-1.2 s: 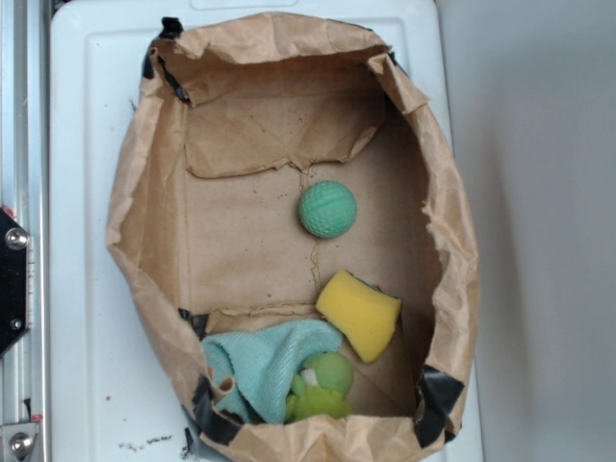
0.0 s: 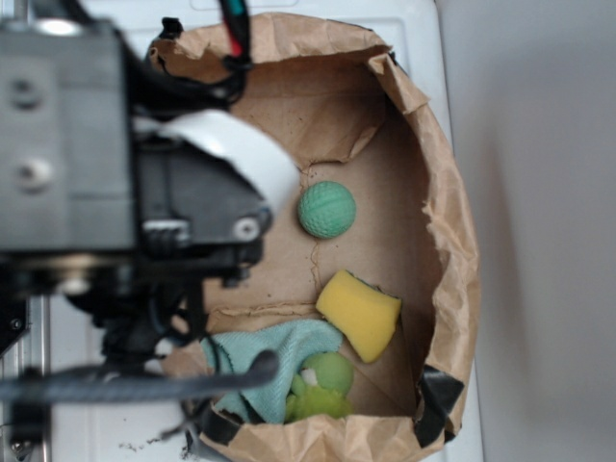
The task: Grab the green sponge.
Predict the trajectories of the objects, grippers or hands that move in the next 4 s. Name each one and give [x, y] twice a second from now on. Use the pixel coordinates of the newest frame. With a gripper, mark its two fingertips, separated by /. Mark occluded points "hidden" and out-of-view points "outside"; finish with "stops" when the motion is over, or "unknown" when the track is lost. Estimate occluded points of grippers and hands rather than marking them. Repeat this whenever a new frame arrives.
yellow sponge with green backing: [359, 314] [359, 314] [359, 314] [359, 314] hidden hidden hidden [372, 358] hidden
black robot gripper: [178, 154]/[178, 279] [298, 140]/[298, 270] [371, 164]/[366, 286] [392, 202]/[383, 315] [375, 253]/[366, 348] [370, 282]/[362, 346] [372, 303]/[366, 350] [361, 314]/[355, 371] [318, 289]/[313, 351]

